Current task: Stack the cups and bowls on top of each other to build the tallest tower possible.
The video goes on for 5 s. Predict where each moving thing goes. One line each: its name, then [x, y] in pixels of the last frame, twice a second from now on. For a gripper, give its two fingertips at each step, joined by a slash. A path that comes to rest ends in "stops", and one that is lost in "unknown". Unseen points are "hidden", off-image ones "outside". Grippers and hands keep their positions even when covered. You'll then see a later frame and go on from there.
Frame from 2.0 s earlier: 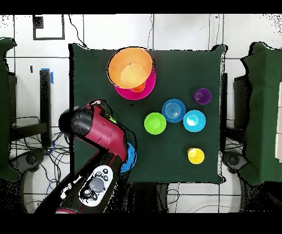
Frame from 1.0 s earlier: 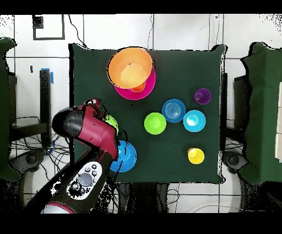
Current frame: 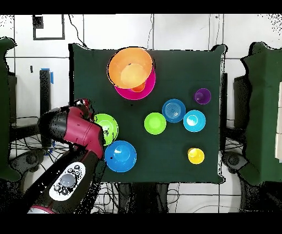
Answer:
large green bowl: [103, 129] [103, 129] [103, 129] [103, 129] [103, 129] [103, 129] [104, 126] [104, 126] [103, 128] [102, 131] [100, 136]
gripper: [93, 102]/[96, 111] [94, 99]/[96, 108] [91, 100]/[94, 109] [89, 103]/[91, 112] [94, 108]/[96, 116] [103, 110]/[105, 118] [104, 108]/[106, 116] [103, 108]/[105, 115] [100, 111]/[102, 114] [98, 114]/[99, 117] [95, 123]/[95, 123]

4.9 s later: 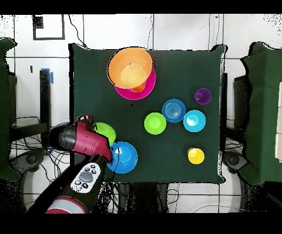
large green bowl: [100, 137] [100, 132] [99, 124] [96, 112] [94, 101] [92, 93] hidden [78, 75] [78, 66] [81, 59] [91, 57]
gripper: [95, 123]/[95, 123] [98, 118]/[98, 118] [100, 108]/[100, 108] [97, 96]/[97, 96] [94, 88]/[94, 88] [90, 80]/[90, 80] [83, 72]/[83, 72] [75, 60]/[75, 60] [70, 43]/[70, 43] [75, 36]/[75, 36] [86, 38]/[86, 38]

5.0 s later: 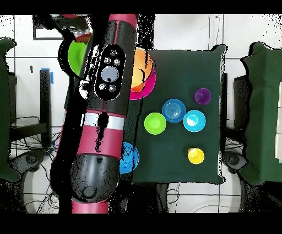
large green bowl: [91, 57] [98, 56] [107, 53] [117, 52] [126, 52] [126, 56] [119, 62] [124, 66] [134, 68] [137, 73] [137, 77]
large orange bowl: [130, 68] [130, 68] hidden [130, 68] [130, 68] [130, 68] hidden [130, 68] [130, 68] [133, 70] [133, 75]
gripper: [86, 38]/[86, 38] [95, 38]/[95, 38] [102, 34]/[102, 34] [111, 32]/[111, 32] [122, 34]/[122, 34] [121, 36]/[121, 36] [111, 46]/[111, 46] [115, 49]/[115, 49] [127, 52]/[127, 52] [129, 55]/[129, 55] [130, 59]/[130, 59]

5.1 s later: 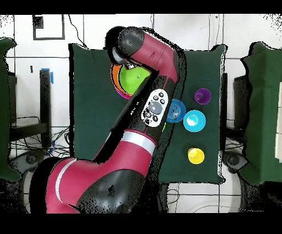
large green bowl: [137, 78] [136, 79] [135, 80] [136, 82] [131, 81] [133, 81] [132, 77] [129, 69] stops
large orange bowl: [133, 75] [133, 76] [132, 78] [132, 79] [131, 79] [133, 80] [132, 77] [130, 70] stops
gripper: [130, 60]/[130, 60] [127, 62]/[127, 62] [127, 64]/[127, 64] [129, 65]/[130, 66] [131, 62]/[136, 70] [131, 60]/[136, 68] [131, 59]/[135, 67] [128, 58]/[133, 66] [124, 52]/[130, 60] [123, 47]/[129, 56] [123, 46]/[129, 54]

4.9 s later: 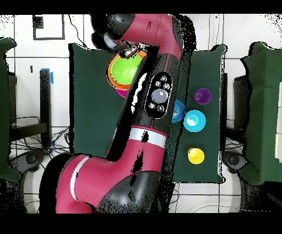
gripper: [122, 46]/[128, 54] [127, 47]/[133, 56] [138, 55]/[143, 64] [140, 57]/[145, 66] [138, 58]/[143, 67] [139, 60]/[144, 69] [142, 61]/[147, 70] [142, 61]/[146, 70] [141, 61]/[146, 70] [135, 60]/[140, 68] [135, 60]/[140, 68]

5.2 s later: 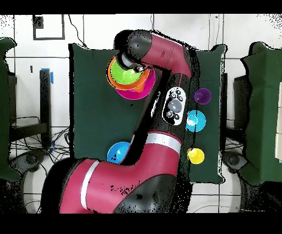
large green bowl: [127, 68] [129, 68] [137, 67] [137, 67] [134, 68] [129, 69] [125, 74] [125, 82] [124, 77] [125, 75] [125, 75]
large orange bowl: [129, 70] [130, 69] [137, 68] [137, 69] [133, 69] [129, 70] [127, 75] [127, 81] [126, 76] stops
gripper: [136, 59]/[141, 67] [144, 64]/[148, 72] [147, 71]/[151, 80] [141, 74]/[144, 83] [124, 75]/[129, 83] [122, 77]/[126, 85] [138, 76]/[141, 85] [142, 76]/[145, 85] [130, 80]/[134, 88] [125, 80]/[129, 89] [126, 81]/[130, 89]

